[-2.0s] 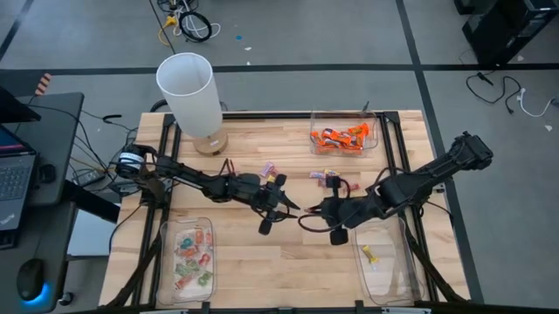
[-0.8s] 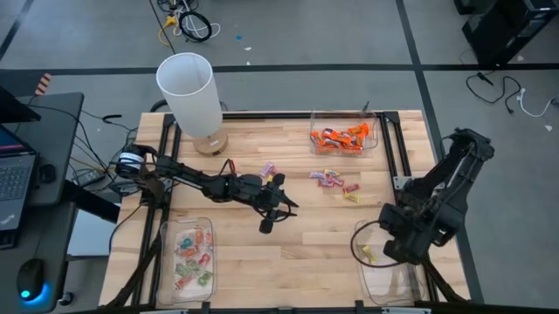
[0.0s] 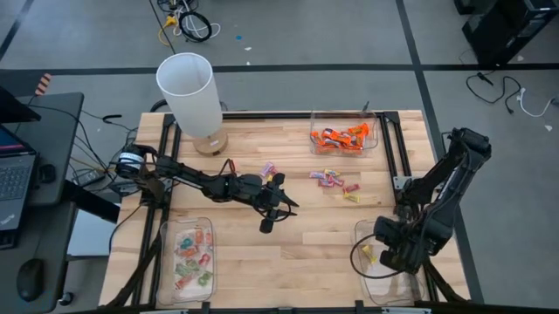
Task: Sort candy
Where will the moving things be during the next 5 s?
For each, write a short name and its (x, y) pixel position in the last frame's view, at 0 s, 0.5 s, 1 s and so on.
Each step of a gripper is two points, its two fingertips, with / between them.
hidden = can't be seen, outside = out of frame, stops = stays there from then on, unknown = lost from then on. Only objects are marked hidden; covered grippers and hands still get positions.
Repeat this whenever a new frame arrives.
yellow wrapped candy: (273, 180) (273, 180) hidden (276, 181) (276, 181) (277, 181) (277, 181) (278, 182) (284, 193) (291, 209) (294, 215)
robot's left gripper: (298, 207)/(297, 214) (298, 207)/(297, 214) (292, 189)/(293, 197) (273, 177)/(274, 183) (273, 176)/(273, 183) (272, 173)/(272, 182) (273, 178)/(273, 186) (273, 182)/(273, 186) (276, 194)/(276, 195) (289, 215)/(289, 217) (292, 216)/(291, 217)
robot's right gripper: (383, 239)/(383, 239) (378, 243)/(379, 241) (378, 245)/(379, 241) (364, 228)/(365, 223) (362, 225)/(363, 220) (361, 223)/(361, 218) (360, 222)/(361, 217) (359, 221)/(360, 216) (351, 210)/(352, 205) (315, 222)/(315, 217) (304, 224)/(302, 215)

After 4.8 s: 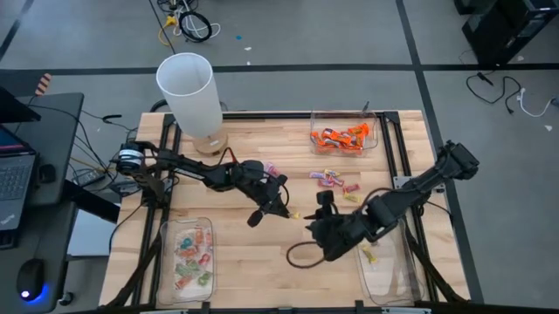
yellow wrapped candy: (293, 215) (295, 214) (295, 214) (296, 216) (300, 217) (318, 217) hidden hidden hidden hidden hidden
robot's right gripper: (307, 226)/(306, 219) (302, 222)/(300, 211) (299, 220)/(298, 213) (298, 218)/(298, 218) (301, 219)/(301, 219) (324, 220)/(324, 220) (364, 224)/(364, 224) (387, 231)/(387, 231) (389, 239)/(389, 239) (382, 257)/(382, 257) (390, 259)/(390, 259)

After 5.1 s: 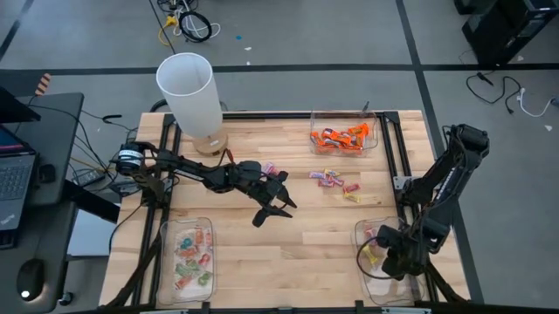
robot's left gripper: (296, 208)/(292, 217) (297, 206)/(293, 215) (297, 205)/(293, 215) (297, 201)/(295, 210) (288, 180)/(291, 188) (264, 168)/(269, 174) (258, 161)/(264, 167) (258, 164)/(264, 170) (265, 167)/(270, 174) stops
robot's right gripper: (390, 260)/(390, 259) (388, 258)/(389, 256) (387, 259)/(389, 255) (386, 259)/(389, 254) (363, 247)/(364, 240) (352, 230)/(352, 222) (350, 227)/(350, 219) (350, 226)/(350, 218) (350, 224)/(350, 216) stops

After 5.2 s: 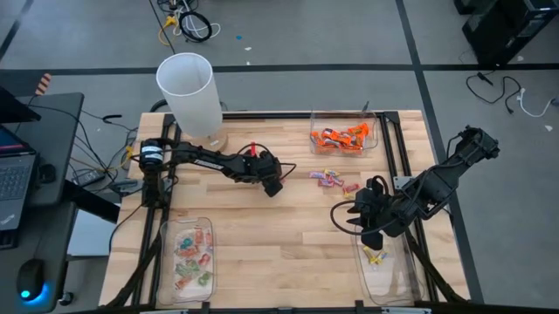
purple wrapped candy: hidden hidden hidden (293, 192) (302, 211) (307, 214) (307, 218) (307, 219) (314, 220) hidden hidden
robot's left gripper: (265, 168)/(271, 175) (269, 170)/(270, 171) (274, 175)/(274, 175) (291, 191)/(291, 192) (301, 211)/(300, 212) (303, 213)/(302, 214) (302, 217)/(302, 218) (302, 217)/(301, 219) (301, 211)/(298, 220) stops
robot's right gripper: (348, 222)/(349, 214) (347, 222)/(348, 214) (344, 221)/(345, 212) (332, 218)/(332, 209) (317, 220)/(317, 211) (310, 220)/(310, 212) (310, 220)/(310, 215) (310, 220)/(310, 220) (319, 221)/(319, 221) (360, 224)/(360, 224) (384, 224)/(384, 224)

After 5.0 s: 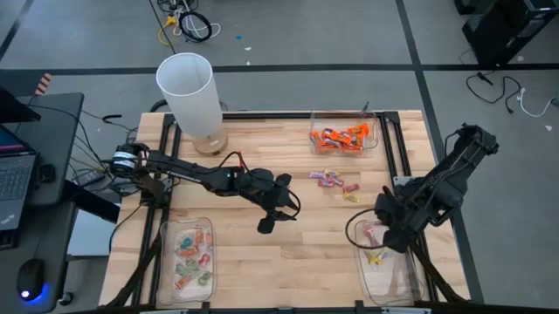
robot's left gripper: (299, 211)/(296, 219) (299, 211)/(296, 219) (299, 211)/(296, 219) (299, 211)/(296, 219) (296, 211)/(293, 220) (287, 186)/(288, 194) (278, 177)/(279, 185) (278, 173)/(280, 181) (278, 174)/(279, 182) (279, 181)/(280, 189) (275, 195)/(274, 202)
robot's right gripper: (384, 224)/(384, 224) (379, 246)/(379, 246) (376, 251)/(376, 251) (374, 251)/(374, 249) (373, 250)/(373, 246) (370, 235)/(371, 230) (361, 223)/(362, 219) (359, 219)/(360, 214) stops

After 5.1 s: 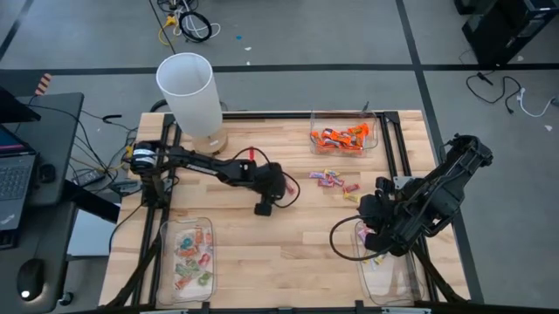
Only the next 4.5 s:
pink wrapped candy: (288, 187) (288, 187) (288, 187) (289, 187) (298, 197) (309, 207) hidden hidden hidden hidden
robot's left gripper: (280, 192)/(279, 199) (285, 182)/(284, 189) (285, 181)/(284, 189) (283, 186)/(283, 187) (295, 195)/(295, 195) (311, 207)/(311, 207) (312, 217)/(312, 217) (312, 219)/(312, 219) (311, 221)/(311, 221) (307, 223)/(307, 223)
robot's right gripper: (357, 216)/(358, 212) (356, 215)/(357, 210) (355, 216)/(356, 211) (355, 217)/(356, 212) (351, 217)/(352, 212) (328, 222)/(328, 216) (316, 225)/(317, 213) (314, 226)/(314, 217) (314, 222)/(314, 222) (322, 219)/(322, 219)

